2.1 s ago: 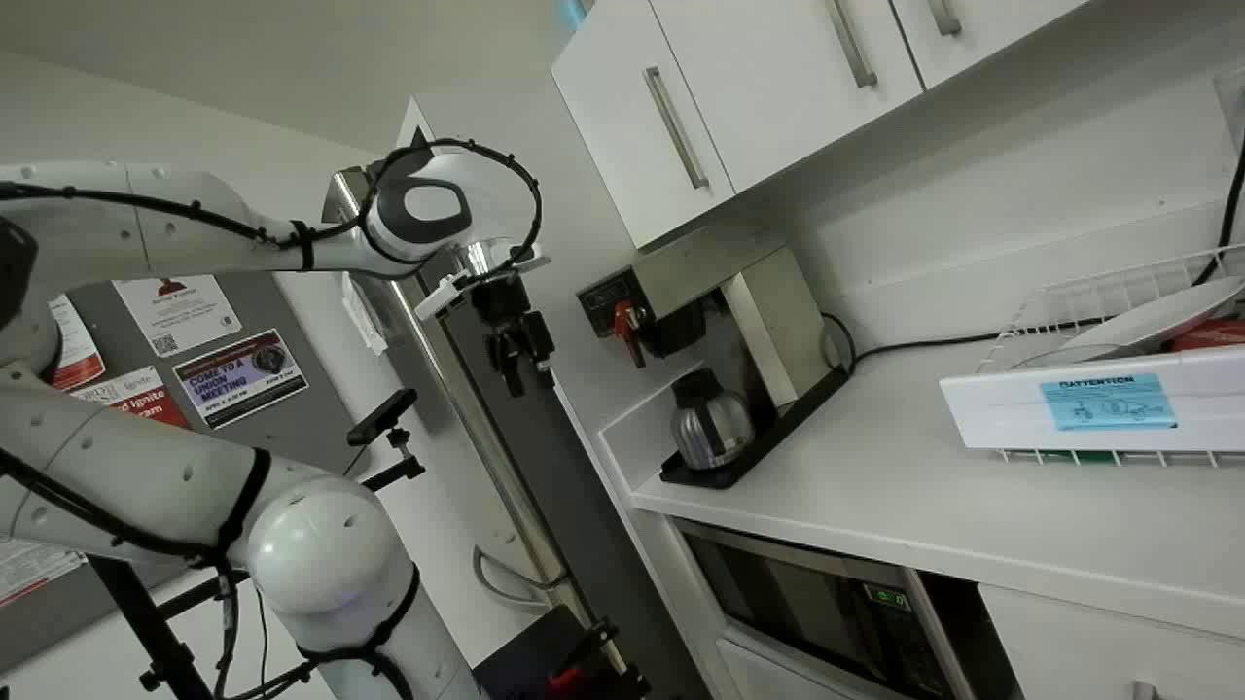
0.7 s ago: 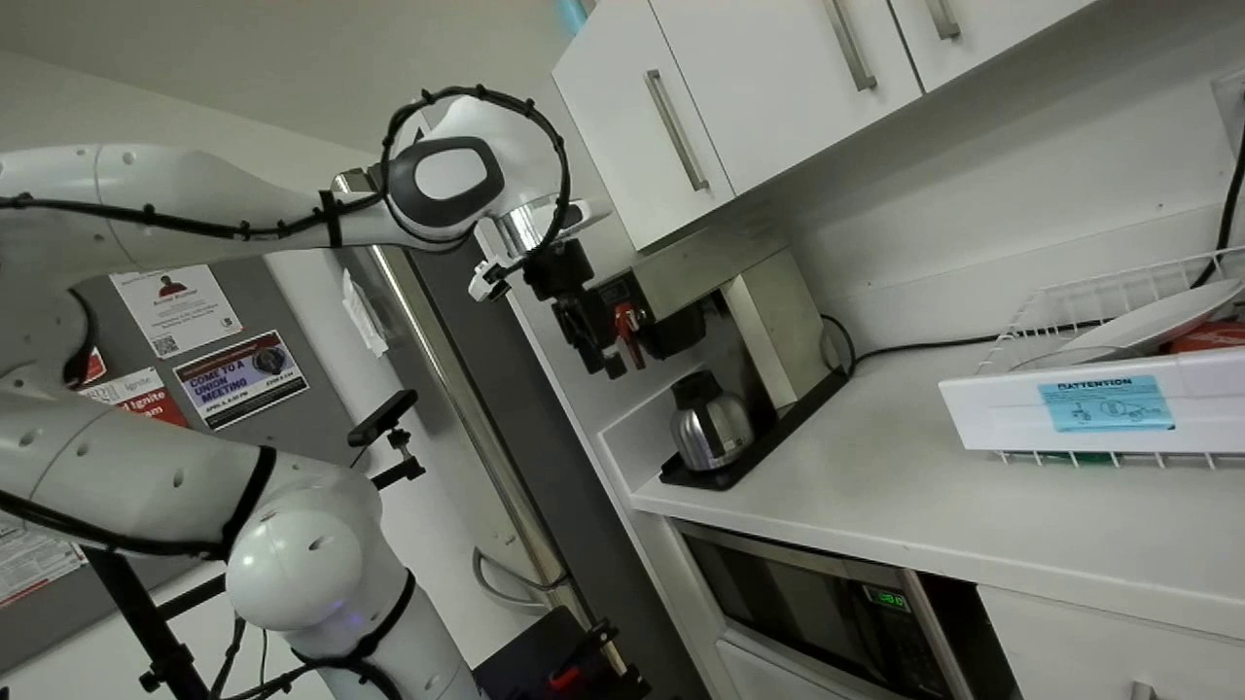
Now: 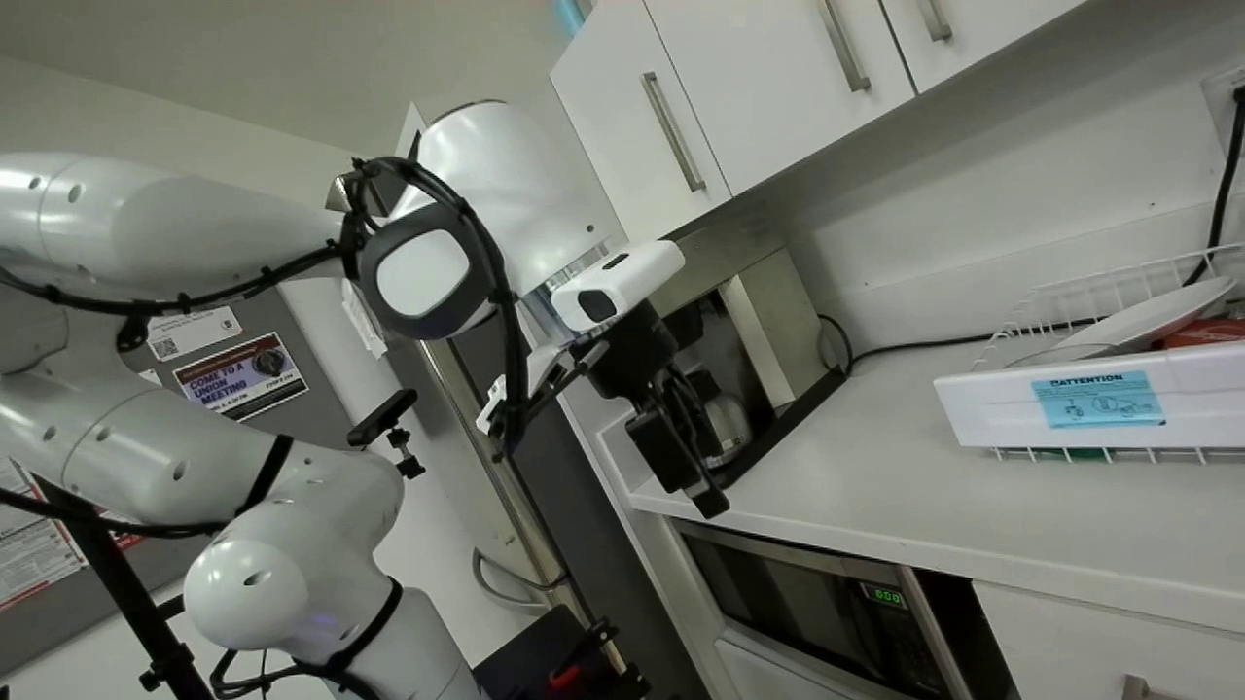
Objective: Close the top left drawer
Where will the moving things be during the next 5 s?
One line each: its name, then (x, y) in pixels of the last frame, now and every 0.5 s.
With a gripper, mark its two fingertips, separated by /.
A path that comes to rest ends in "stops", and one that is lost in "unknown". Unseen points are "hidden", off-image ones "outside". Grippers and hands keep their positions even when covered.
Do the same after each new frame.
gripper: (723, 506)/(715, 453) (729, 512)/(723, 454) (839, 650)/(833, 527) outside/(921, 646) outside/(940, 651) outside/(994, 649) outside outside outside outside outside

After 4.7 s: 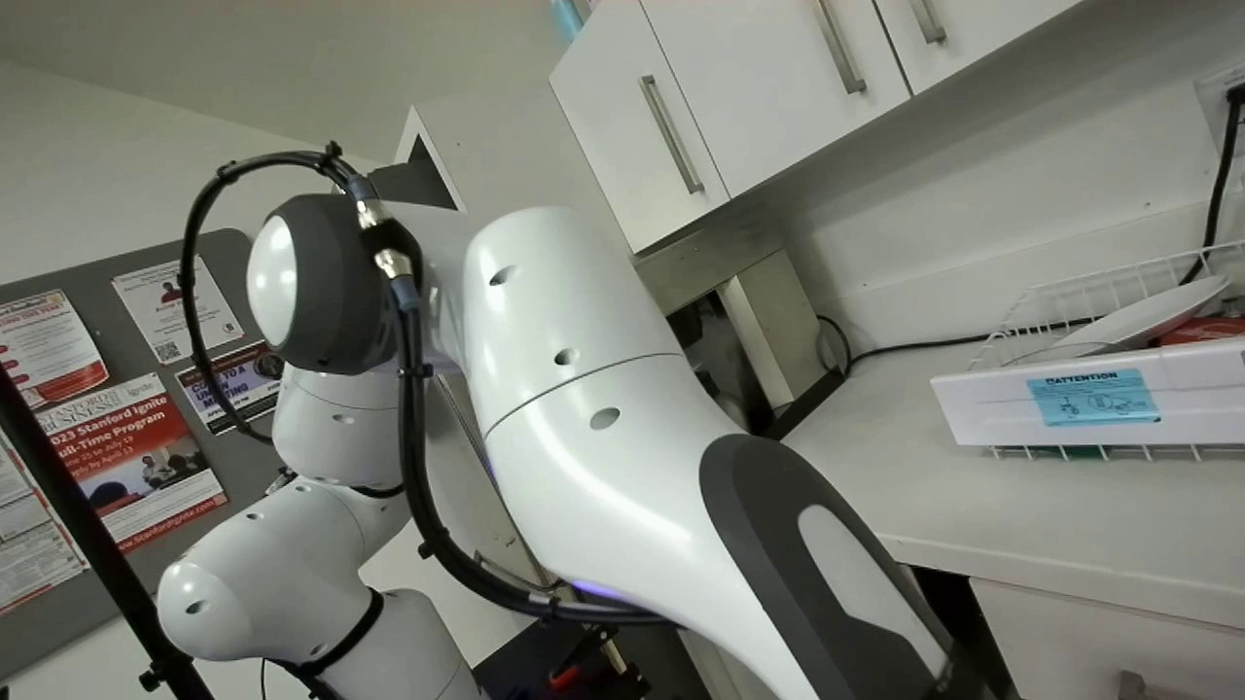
gripper: outside outside outside outside outside/(1212, 696) outside/(1218, 694) outside outside/(1235, 686) outside outside outside

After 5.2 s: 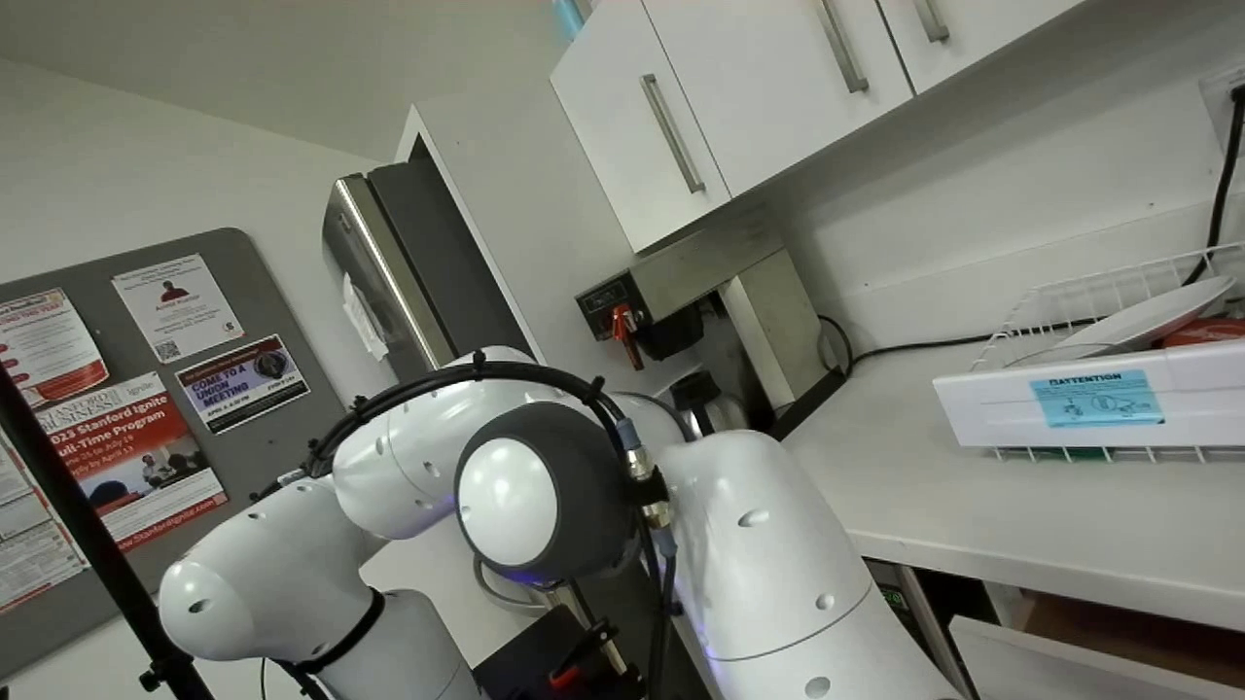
gripper: outside outside outside outside outside outside outside outside outside outside/(980, 640) outside/(974, 595)

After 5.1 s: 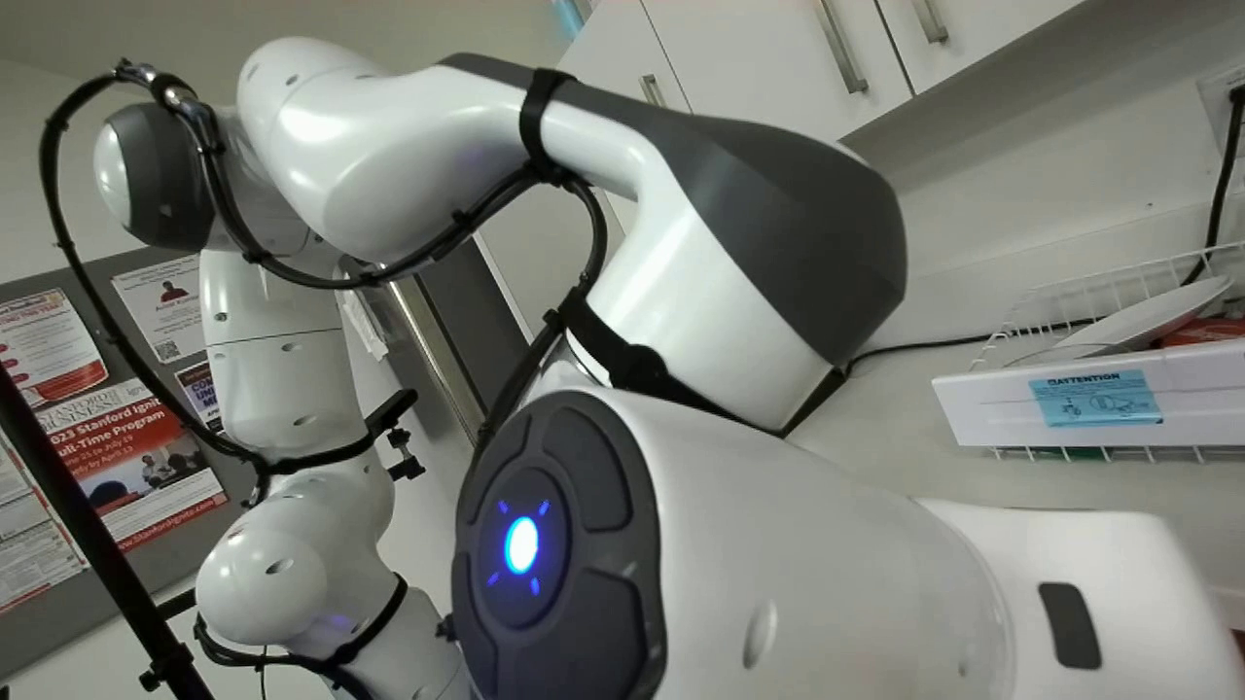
gripper: outside/(979, 600) outside/(1117, 552) outside/(1157, 486) outside/(1229, 504) outside/(1233, 515) outside/(1224, 474) outside/(1243, 488) outside outside outside outside

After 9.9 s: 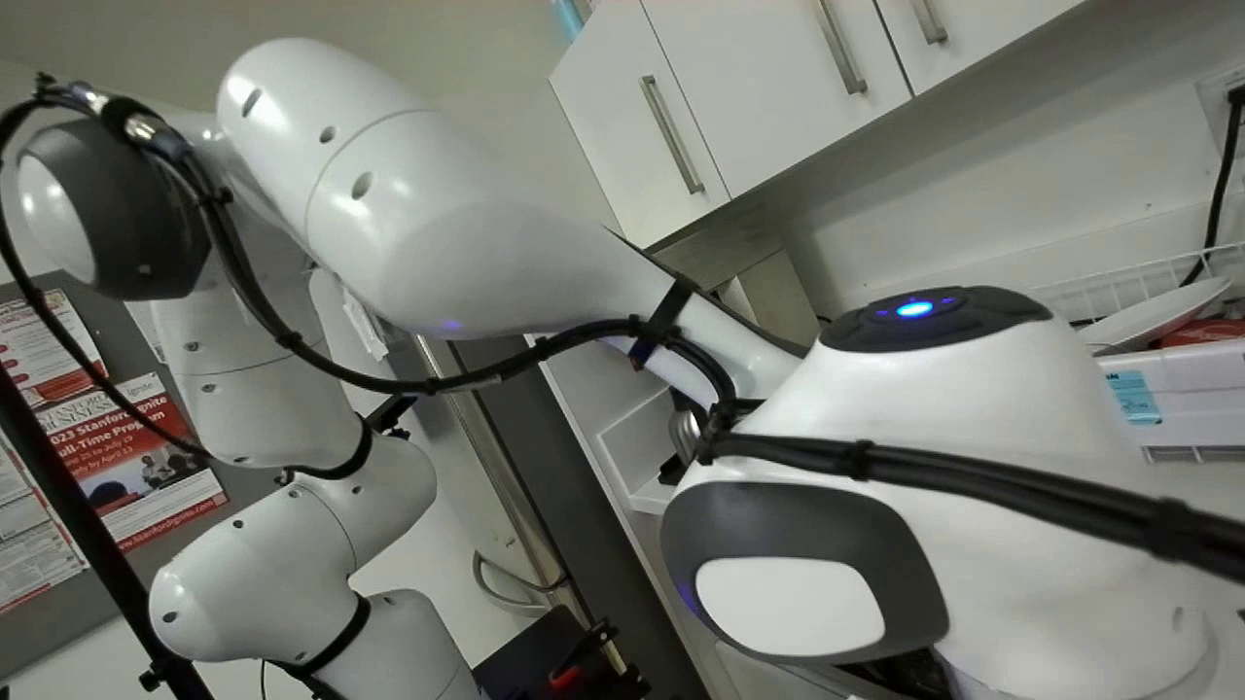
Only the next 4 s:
gripper: outside outside outside outside outside outside (1166, 687)/(1159, 684) (1100, 642)/(1093, 640) (1032, 607)/(1026, 606)

